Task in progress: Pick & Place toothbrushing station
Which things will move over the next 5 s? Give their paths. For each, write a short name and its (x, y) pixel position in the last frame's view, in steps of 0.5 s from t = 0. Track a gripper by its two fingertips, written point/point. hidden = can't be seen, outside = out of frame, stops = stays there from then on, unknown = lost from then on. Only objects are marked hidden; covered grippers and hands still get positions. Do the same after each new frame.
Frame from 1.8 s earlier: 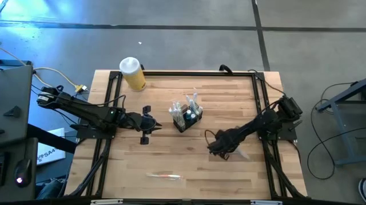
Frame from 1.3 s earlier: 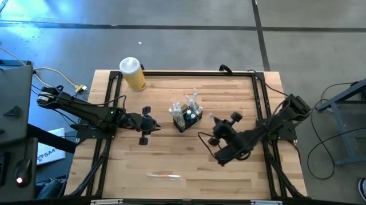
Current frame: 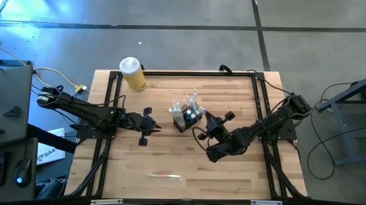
wrapped blue toothbrush: (203, 113) (188, 110) (187, 110) (185, 109) (187, 109) (189, 109) (191, 109) (198, 110) stops
robot's right gripper: (206, 110)/(206, 110) (193, 106)/(193, 106) (185, 107)/(185, 107) (186, 105)/(186, 105) (188, 106)/(188, 106) (188, 109)/(188, 109) (190, 108)/(190, 108) (197, 108)/(197, 108) (199, 106)/(199, 106) (199, 108)/(199, 108) (198, 113)/(198, 113)

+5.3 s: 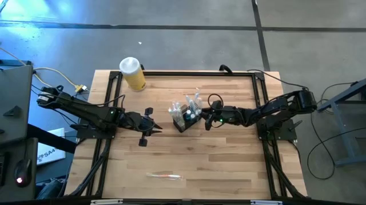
robot's left gripper: (163, 129)/(162, 131) (163, 129)/(162, 131) (164, 128)/(163, 131) (165, 150)/(164, 153) (157, 172)/(157, 174) (154, 172)/(155, 174) (165, 177)/(167, 178) (187, 186)/(189, 187) (188, 184)/(190, 184) (193, 174)/(195, 175) (191, 179)/(192, 178)
robot's right gripper: (197, 114)/(199, 111) (198, 117)/(200, 112) (201, 121)/(202, 116) (201, 123)/(202, 118) (203, 135)/(202, 129) (205, 144)/(204, 138) (208, 150)/(206, 144) (213, 159)/(211, 154) (219, 167)/(215, 161) (222, 170)/(218, 165) (222, 170)/(219, 165)

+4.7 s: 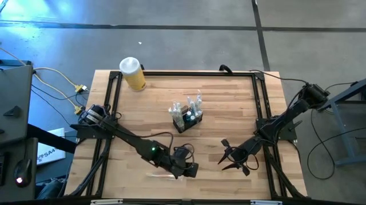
robot's left gripper: (194, 173)/(195, 174) (186, 179)/(188, 178) (185, 179)/(187, 178) (184, 180)/(189, 178) (184, 180)/(189, 178) (181, 175)/(185, 171) (179, 182)/(183, 179) (165, 182)/(170, 179) (170, 186)/(175, 184) (175, 187)/(181, 184) (161, 184)/(166, 181)
robot's right gripper: (222, 170)/(218, 165) (223, 172)/(219, 167) (223, 172)/(220, 167) (224, 172)/(220, 167) (224, 171)/(220, 167) (224, 171)/(220, 166) (227, 173)/(223, 168) (233, 176)/(229, 172) stops

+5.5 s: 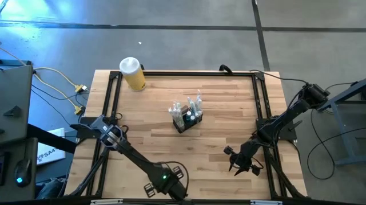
robot's left gripper: (161, 184)/(167, 180) (175, 181)/(179, 178) (188, 182)/(192, 179) (197, 188)/(201, 185) (192, 191)/(196, 186) (185, 182)/(188, 177) (171, 174)/(174, 169) (170, 172)/(173, 167) (173, 168)/(176, 163) (177, 167)/(179, 162) (177, 168)/(180, 163)

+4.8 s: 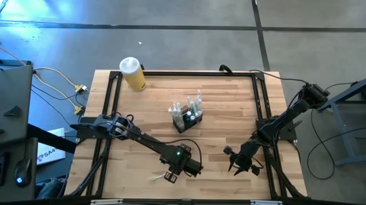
wrapped orange toothbrush: (165, 174) (165, 174) (165, 174) (165, 173) (166, 174) hidden hidden hidden (182, 157) (191, 164) (202, 173)
robot's left gripper: (177, 167)/(180, 162) (177, 169)/(180, 164) (176, 172)/(178, 167) (175, 172)/(178, 167) (177, 172)/(180, 167) (180, 169)/(181, 168) (181, 167)/(181, 167) (181, 166)/(181, 166) (181, 175)/(182, 175) (188, 178)/(188, 179) (196, 181)/(197, 183)

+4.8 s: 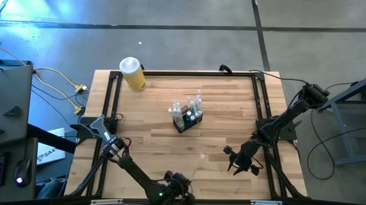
wrapped orange toothbrush: (196, 169) (212, 180) (223, 187) (220, 181) (219, 174) (217, 167) (216, 165) (214, 162) (215, 157) (217, 153) (217, 154)
robot's left gripper: (190, 179)/(190, 180) (208, 186)/(208, 187) (216, 187)/(216, 189) (211, 176)/(211, 178) (205, 169)/(205, 171) (206, 167)/(206, 169) (205, 164)/(205, 166) (204, 161)/(204, 163) (204, 161)/(204, 163) (207, 154)/(207, 155) (206, 153)/(206, 155)
robot's right gripper: (233, 175)/(228, 172) (232, 175)/(227, 172) (228, 175)/(224, 170) (228, 179)/(223, 174) (226, 161)/(223, 154) (224, 167)/(221, 155) (225, 166)/(222, 150) (219, 161)/(216, 152) (222, 169)/(218, 157) (217, 160)/(213, 148) (214, 155)/(213, 154)

